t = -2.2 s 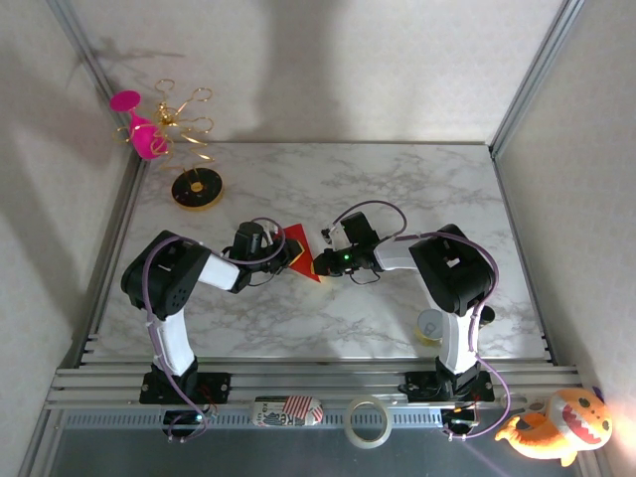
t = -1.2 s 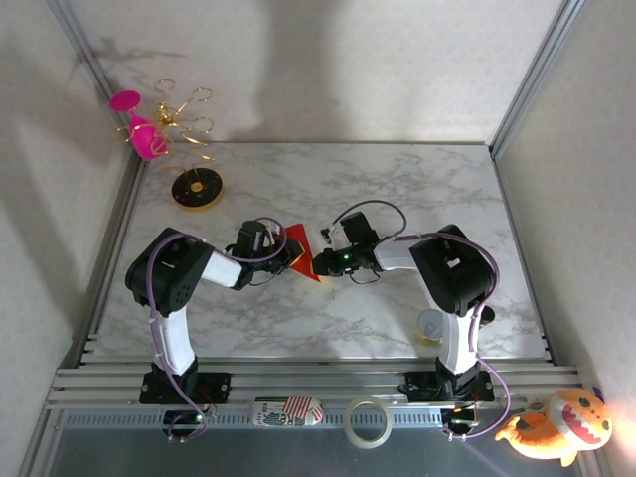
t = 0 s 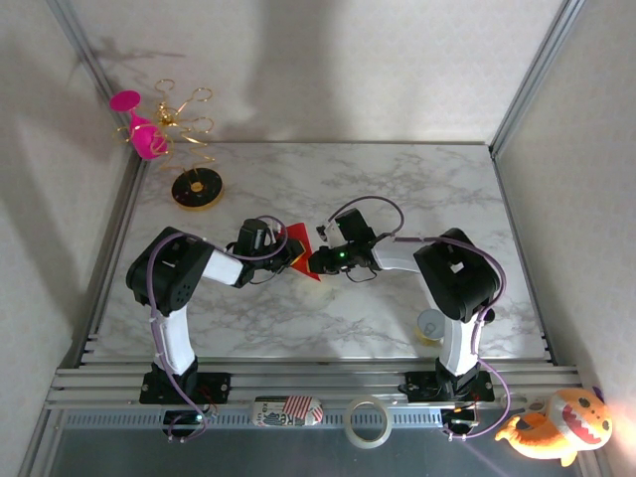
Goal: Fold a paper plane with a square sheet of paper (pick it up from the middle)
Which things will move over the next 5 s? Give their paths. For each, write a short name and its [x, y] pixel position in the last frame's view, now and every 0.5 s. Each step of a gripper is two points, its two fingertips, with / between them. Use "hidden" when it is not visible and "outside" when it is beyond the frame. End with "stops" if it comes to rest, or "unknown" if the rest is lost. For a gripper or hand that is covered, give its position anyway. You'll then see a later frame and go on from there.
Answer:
robot's right gripper: [308, 269]/[309, 269] [310, 272]/[312, 272] [311, 274]/[313, 274] [312, 275]/[314, 275] [323, 281]/[325, 281] [310, 264]/[310, 264] [313, 267]/[314, 267] [310, 264]/[310, 264] [311, 269]/[312, 269] stops

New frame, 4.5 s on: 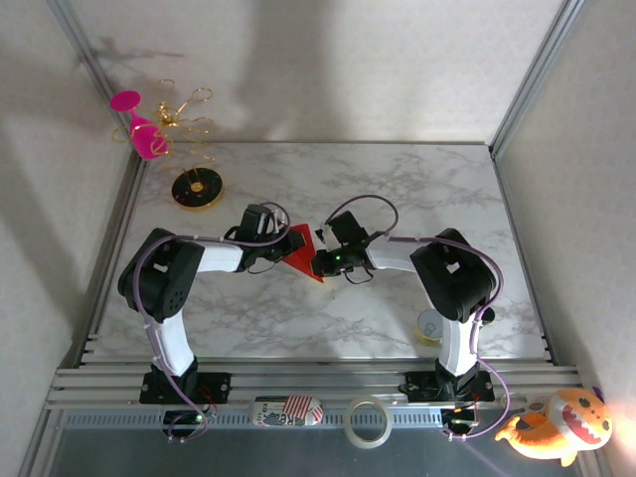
robot's left gripper: [302, 244]/[305, 243] [302, 241]/[304, 240] [298, 239]/[300, 238] [297, 233]/[300, 232] [287, 219]/[290, 218] [305, 250]/[307, 249] [310, 254]/[313, 253] [309, 252]/[312, 251] [293, 229]/[295, 228] [269, 213]/[272, 212] [293, 223]/[296, 221]

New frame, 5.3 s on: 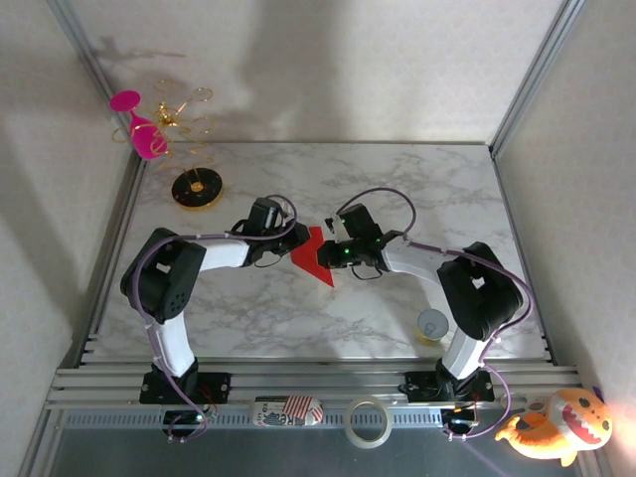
red folded paper: [310, 251] [310, 251] [311, 250] [310, 250] [310, 249] [309, 249] [308, 248] [302, 231] [293, 219] [291, 217] [283, 214]
robot's left gripper: [308, 237]/[310, 236] [312, 241]/[313, 240] [311, 243]/[312, 242] [310, 243]/[311, 242] [310, 242]/[312, 241] [295, 220]/[305, 212] [266, 238]/[280, 224] [268, 233]/[282, 216] [287, 221]/[295, 213] [296, 216]/[299, 213] [297, 212]/[298, 211]
robot's right gripper: [318, 260]/[319, 260] [321, 265]/[321, 265] [321, 265]/[321, 265] [319, 268]/[319, 268] [331, 289]/[332, 289] [325, 248]/[332, 249] [316, 250]/[321, 250] [311, 230]/[311, 230] [301, 217]/[302, 217] stops

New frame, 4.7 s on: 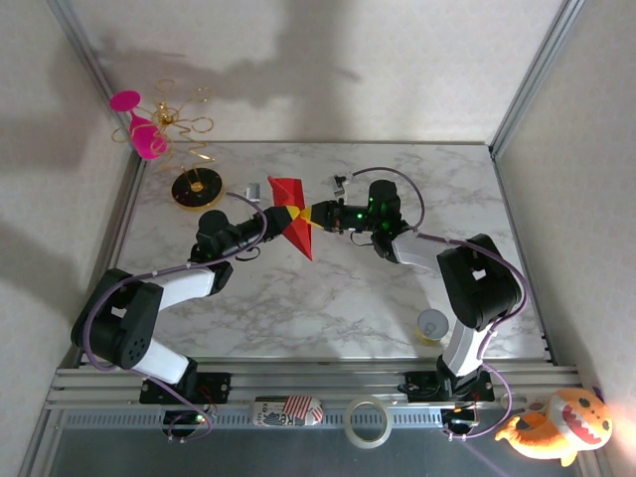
red folded paper: [292, 215] [276, 213] [260, 211] [244, 210] [257, 217] [268, 225] [264, 223] [265, 225] [265, 226] [276, 223] [315, 239]
robot's left gripper: [296, 213]/[299, 211] [296, 212]/[297, 211] [288, 206]/[288, 206] [257, 209]/[258, 209] [264, 221]/[265, 221] [271, 226]/[274, 228] [287, 233]/[295, 236] [272, 220]/[292, 220] [239, 227]/[255, 222] [261, 224]/[261, 224] [304, 232]/[305, 232]
robot's right gripper: [302, 216]/[302, 216] [303, 215]/[304, 217] [336, 199]/[347, 203] [357, 204]/[376, 208] [359, 204]/[379, 208] [361, 210]/[380, 215] [361, 209]/[381, 214] [359, 211]/[380, 217] [353, 211]/[375, 218] [353, 211]/[375, 218] [376, 206]/[397, 219]

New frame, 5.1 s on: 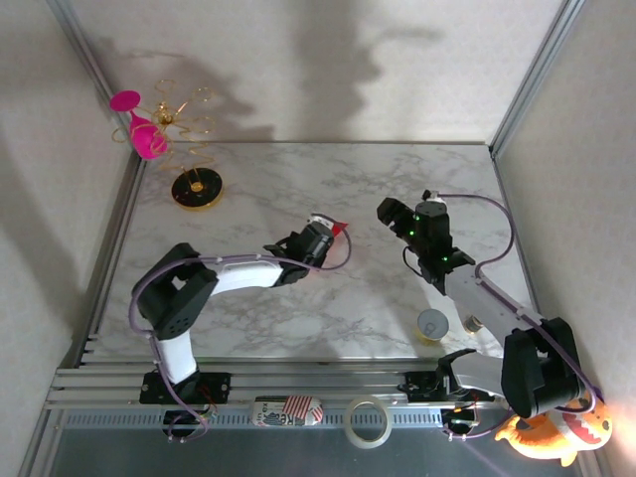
robot's left gripper: [312, 239]/[313, 240] [314, 250]/[330, 260] [310, 259]/[324, 271] [310, 249]/[324, 257] [313, 249]/[319, 250] [310, 253]/[314, 253] [309, 253]/[313, 253] [310, 253]/[313, 253] [309, 253]/[313, 253] [304, 251]/[313, 250] [312, 253]/[328, 262]
robot's right gripper: [385, 205]/[405, 219] [389, 207]/[408, 222] [383, 211]/[401, 226] [378, 215]/[397, 229] [374, 216]/[392, 230] [360, 227]/[374, 239] [340, 252]/[349, 265] [332, 255]/[338, 264] [329, 253]/[333, 259] [332, 255]/[333, 255] [342, 249]/[342, 249]

